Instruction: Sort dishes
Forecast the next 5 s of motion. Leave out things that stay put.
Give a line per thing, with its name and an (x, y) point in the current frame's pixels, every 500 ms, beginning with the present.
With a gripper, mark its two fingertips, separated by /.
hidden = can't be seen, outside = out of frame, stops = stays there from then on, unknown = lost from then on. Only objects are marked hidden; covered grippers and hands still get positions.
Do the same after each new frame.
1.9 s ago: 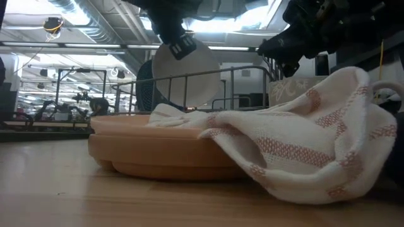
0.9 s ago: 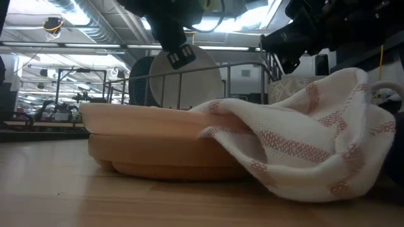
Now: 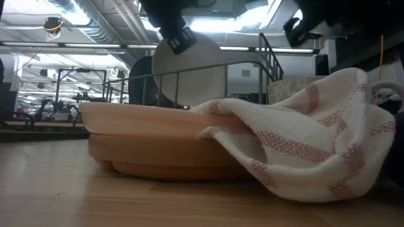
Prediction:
white plate: (189, 69) (194, 59) (201, 53) (201, 53) (195, 57) (188, 62) (183, 68) (181, 78) (179, 87) (179, 93) (183, 87)
robot's left gripper: (175, 35)/(175, 35) (175, 27)/(175, 27) (176, 24)/(176, 24) (176, 23)/(176, 23) (177, 15)/(177, 15) outside outside outside stops
robot's right gripper: outside outside (236, 21)/(236, 20) (223, 40)/(222, 37) (215, 37)/(215, 37) (210, 41)/(210, 40) (194, 49)/(194, 48) (187, 62)/(187, 61) (188, 70)/(188, 68) (189, 74)/(187, 67) (185, 59)/(185, 51)

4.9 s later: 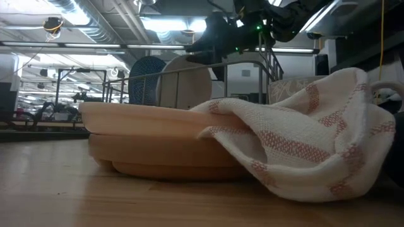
white plate: (184, 86) (178, 92) (174, 91) stops
robot's left gripper: outside outside outside (172, 43)/(179, 45) (164, 62)/(171, 64) (158, 67)/(165, 69) (155, 65)/(163, 66) (155, 53)/(163, 52) (139, 39)/(146, 28) (107, 55)/(115, 42) (101, 78)/(108, 68)
robot's right gripper: (186, 58)/(186, 50) (184, 64)/(182, 56) (180, 58)/(178, 50) (180, 59)/(178, 50) (180, 59)/(179, 50) (180, 59)/(179, 50) (183, 62)/(182, 54) (184, 62)/(184, 54) (186, 46)/(184, 37) (220, 21)/(213, 11) outside

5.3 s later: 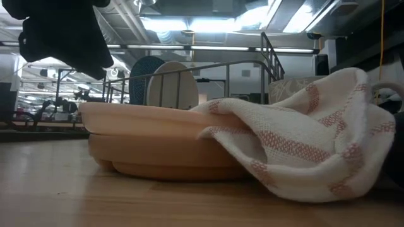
peach plate: (172, 124) (172, 124) (173, 122) (175, 114) (175, 114) (175, 114) (175, 114) (174, 117) (173, 122) stops
white towel with red stripes: (303, 135) (303, 135) (305, 134) (311, 132) (311, 132) (311, 132) (311, 132) (309, 133) (305, 133) (297, 124) (291, 104)
gray wire dish rack: (194, 100) (194, 100) (196, 99) (198, 98) (201, 104) (203, 105) stops
beige patterned mug: (305, 113) (305, 113) (312, 113) (321, 113) (321, 113) (321, 113) (321, 113) (331, 113) (347, 112) stops
robot's left gripper: (103, 78)/(109, 68) (110, 70)/(115, 58) (109, 67)/(112, 55) stops
robot's right gripper: outside (211, 45)/(197, 50) (220, 74)/(214, 86) (221, 74)/(216, 85) (227, 99)/(224, 101) (218, 98)/(216, 102) (239, 74)/(228, 83) (249, 73)/(237, 84) (244, 141)/(235, 142) (233, 134)/(232, 134) (233, 56)/(232, 56)

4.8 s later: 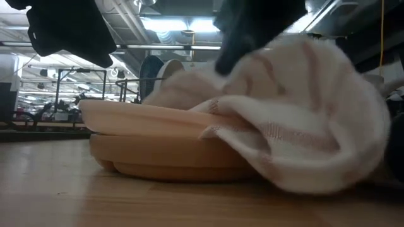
peach plate: (172, 122) (170, 121) (169, 119) (170, 118) (169, 120) (166, 123) (166, 123) (166, 123) (168, 125) (157, 99) (164, 45)
white towel with red stripes: (289, 112) (294, 91) (322, 85) (338, 88) (344, 103) (344, 120) (344, 120) (344, 120) (343, 121) stops
robot's left gripper: (110, 66)/(112, 54) (109, 66)/(111, 55) (109, 67)/(111, 55) (109, 66)/(111, 55) (109, 66)/(111, 55) (112, 60)/(112, 47) (51, 5)/outside (103, 76)/(72, 79) (108, 112)/(84, 121) (95, 115)/(94, 116) (97, 10)/(96, 10)
robot's right gripper: (213, 79)/(213, 79) (275, 15)/(275, 15) outside outside outside outside outside outside outside outside outside

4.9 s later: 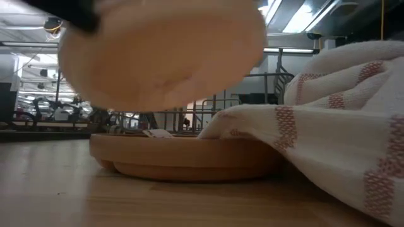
peach plate: (162, 50) (169, 22) (175, 26) (181, 25) (205, 30) hidden hidden hidden hidden hidden hidden
robot's left gripper: (94, 40)/(93, 40) outside outside outside outside outside outside outside stops
robot's right gripper: outside outside outside (288, 2)/(281, 5) outside outside outside outside outside outside outside

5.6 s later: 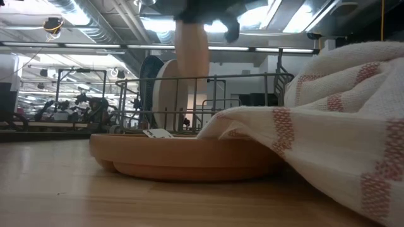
peach plate: (192, 54) (179, 74) (181, 89) (182, 98) (182, 98) (182, 99) (180, 100) (176, 101) stops
robot's right gripper: (175, 18)/(175, 18) (167, 32)/(167, 32) (168, 49)/(168, 50) (171, 62)/(172, 63) (172, 71)/(175, 74) (171, 71)/(175, 75) (162, 67)/(172, 76) (161, 65)/(170, 73) outside outside outside

